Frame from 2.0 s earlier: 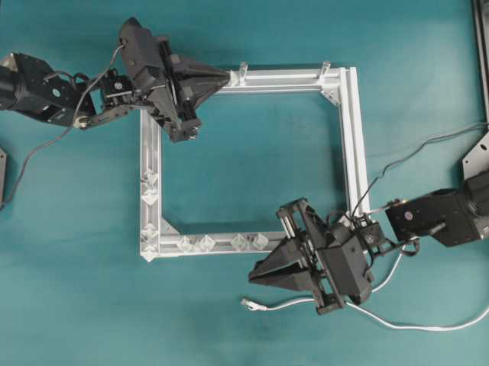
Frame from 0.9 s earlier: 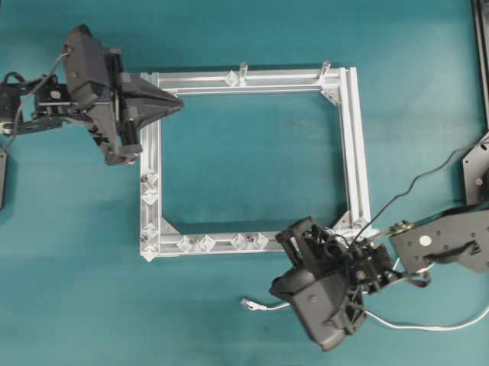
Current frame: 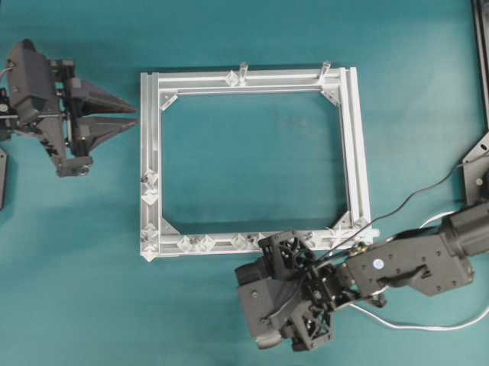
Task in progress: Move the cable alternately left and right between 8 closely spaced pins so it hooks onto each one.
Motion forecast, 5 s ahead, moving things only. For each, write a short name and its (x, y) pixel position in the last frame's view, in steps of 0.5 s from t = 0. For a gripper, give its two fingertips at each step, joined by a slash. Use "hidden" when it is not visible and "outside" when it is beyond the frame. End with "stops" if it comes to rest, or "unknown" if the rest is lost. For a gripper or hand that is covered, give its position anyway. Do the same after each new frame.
white cable: (394, 297) (394, 297) (394, 297) (395, 295) (399, 293) (408, 291) (413, 289) (415, 289) (415, 288) (413, 286) (410, 282)
left gripper: (137, 109)/(139, 121) (123, 113)/(125, 124) (104, 115)/(106, 128) (79, 121)/(81, 133) (64, 125)/(65, 137) stops
right gripper: (280, 285)/(286, 304) (275, 287)/(280, 307) (272, 291)/(276, 308) (270, 294)/(272, 303) (280, 290)/(280, 295) (307, 276)/(306, 280) (328, 259)/(326, 263) (341, 241)/(337, 244) (345, 233)/(341, 236) (344, 228)/(340, 231) (343, 216)/(339, 219)

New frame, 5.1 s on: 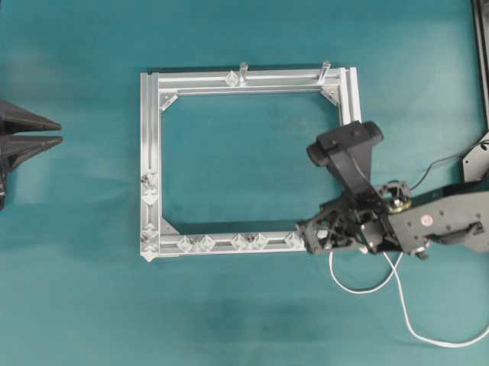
white cable: (410, 281) (405, 274) (402, 271) (399, 270) (396, 270) (394, 273) (393, 274) (393, 274) (393, 274) (393, 274) (390, 277)
right gripper: (342, 214)/(338, 217) (332, 192)/(329, 194) (311, 191)/(307, 194) (296, 199)/(292, 201) (287, 212)/(283, 214) (289, 234)/(285, 236) (290, 245)/(286, 247) (291, 246)/(287, 249) (291, 246)/(287, 249) (291, 249)/(287, 251) (301, 283)/(298, 286)

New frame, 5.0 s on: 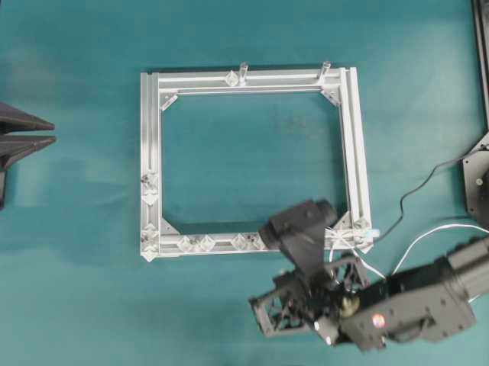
white cable: (390, 278) (386, 278) (378, 274) (372, 268) (371, 265) (371, 265) (371, 265) (371, 264) (368, 260) (363, 257) (358, 254)
right gripper: (302, 284)/(298, 287) (290, 302)/(287, 305) (254, 304)/(250, 306) (233, 284)/(229, 286) (229, 262)/(224, 263) (228, 252)/(224, 254) (228, 251)/(223, 253) (226, 244)/(221, 246) (220, 217)/(215, 218) (212, 197)/(207, 198) (197, 194)/(192, 195)

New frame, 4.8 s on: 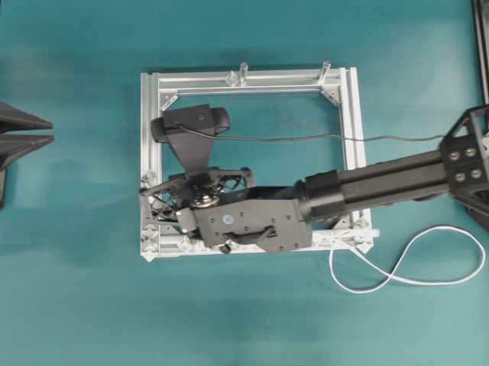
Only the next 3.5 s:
white cable: (361, 255) (355, 252) (354, 254) (353, 256) (353, 257) (352, 257) (345, 255) (341, 254)
right gripper: (204, 194)/(199, 196) (185, 192)/(180, 194) (185, 215)/(180, 217) (185, 238)/(180, 239) (185, 253)/(181, 254) (186, 256)/(181, 258) (195, 282)/(190, 284) (196, 294)/(191, 295)

